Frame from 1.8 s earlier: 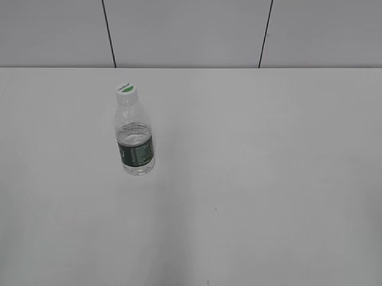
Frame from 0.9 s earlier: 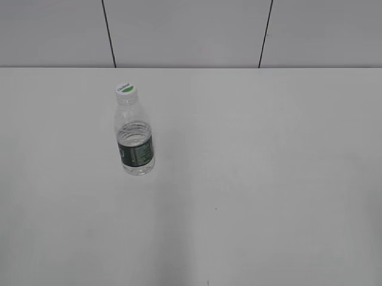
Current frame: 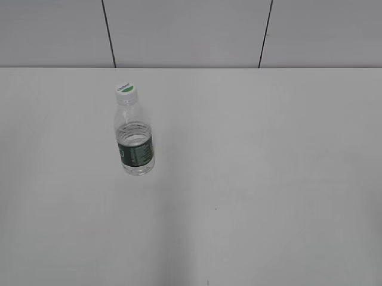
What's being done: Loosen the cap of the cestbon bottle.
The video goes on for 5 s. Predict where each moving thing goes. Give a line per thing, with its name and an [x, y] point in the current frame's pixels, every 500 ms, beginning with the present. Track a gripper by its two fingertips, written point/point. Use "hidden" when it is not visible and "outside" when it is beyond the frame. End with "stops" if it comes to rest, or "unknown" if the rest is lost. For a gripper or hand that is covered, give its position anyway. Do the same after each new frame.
clear water bottle with green label: [134, 135] [134, 135] [134, 135] [134, 135] [134, 135] [135, 134] [136, 132] [137, 131] [153, 136] [174, 142] [190, 148]
white and green bottle cap: [127, 91] [127, 91] [127, 91] [127, 91] [127, 91] [127, 91] [129, 89] [130, 88] [148, 92] [170, 97] [188, 103]
robot's left gripper: outside outside outside/[12, 43] [70, 118]/[93, 129] [91, 136]/[113, 148] [120, 145]/[142, 161] [135, 132]/[155, 148] [145, 126]/[164, 140] [149, 127]/[163, 137] [166, 132]/[176, 144] [209, 145]/[217, 162]

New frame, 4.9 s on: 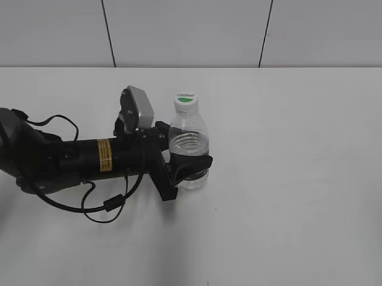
clear water bottle with green label: [189, 147] [194, 152] [199, 158] stops
white and green bottle cap: [186, 101] [193, 107] [199, 113] [202, 116] stops
robot's left gripper: [203, 141]/[211, 158] [212, 153]/[220, 170] [213, 154]/[221, 171] [215, 157]/[222, 174] stops
robot's right gripper: outside outside outside [301, 34]/[338, 49] [200, 78]/[233, 86] [186, 97]/[220, 103] [183, 111]/[218, 115] [182, 117]/[217, 120] [187, 122]/[212, 123] [191, 125]/[210, 121] [198, 129]/[204, 116]

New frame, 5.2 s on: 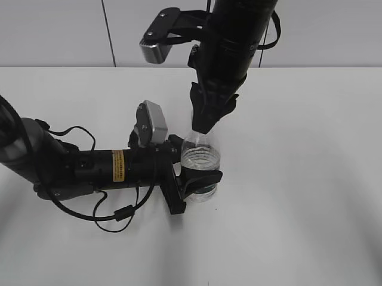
white and green bottle cap: [202, 116] [202, 116] [201, 99] [213, 85] [270, 89] [306, 125] [305, 151] [305, 154] [305, 158] [304, 161] [304, 163]
robot's right gripper: [200, 130]/[202, 115] [206, 130]/[197, 114] [204, 115]/[195, 99] [212, 99]/[209, 83] [252, 84]/[265, 77] [300, 136]/[315, 135] [295, 155]/[309, 154] [294, 159]/[310, 158] [292, 166]/[318, 164] [295, 143]/[323, 141] [297, 134]/[326, 131]

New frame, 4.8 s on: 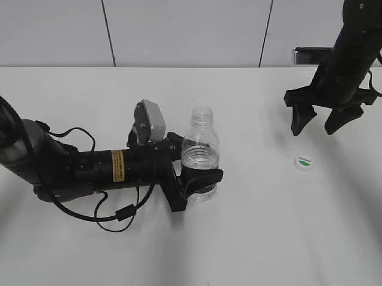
robot's left gripper: [214, 154]/[223, 172] [214, 148]/[225, 170] [220, 116]/[231, 140] [210, 63]/[225, 85] outside outside/[10, 105] outside outside outside stops
robot's right gripper: [296, 135]/[325, 132] [301, 134]/[330, 131] [310, 115]/[341, 111] [319, 121]/[351, 117] [325, 83]/[359, 80] [329, 63]/[365, 63] [361, 79]/outside outside outside stops

